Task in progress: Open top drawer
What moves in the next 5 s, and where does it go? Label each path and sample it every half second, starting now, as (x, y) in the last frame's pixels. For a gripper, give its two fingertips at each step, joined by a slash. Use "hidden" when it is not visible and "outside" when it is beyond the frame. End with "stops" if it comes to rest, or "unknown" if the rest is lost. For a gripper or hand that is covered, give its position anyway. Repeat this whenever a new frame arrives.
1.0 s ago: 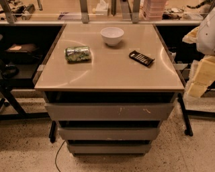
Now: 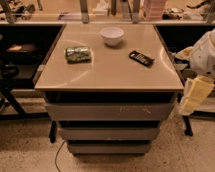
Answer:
robot gripper with yellow fingers: (176, 56)/(182, 114) (170, 71)/(175, 128) (166, 84)/(169, 139) (162, 90)/(168, 144) (161, 91)/(168, 146) (155, 98)/(162, 151) (147, 104)/(153, 154) (143, 102)/(149, 148) (140, 98)/(146, 141) (140, 97)/(144, 135) (139, 101)/(140, 126)

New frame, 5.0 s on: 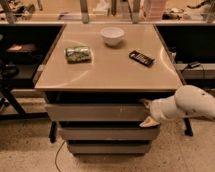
gray top drawer: (110, 101) (109, 106) (109, 108) (109, 108) (109, 111) (109, 117) (108, 122) (108, 124) (107, 123) (108, 126) (107, 130)
robot gripper with yellow fingers: (139, 101)/(140, 126) (139, 107)/(140, 124) (140, 111)/(141, 125) (140, 111)/(141, 125) (141, 116)/(143, 131) (144, 125)/(145, 141) (145, 132)/(147, 147) (145, 134)/(147, 150) (144, 133)/(146, 149) (148, 138)/(155, 169) (153, 146)/(156, 163)

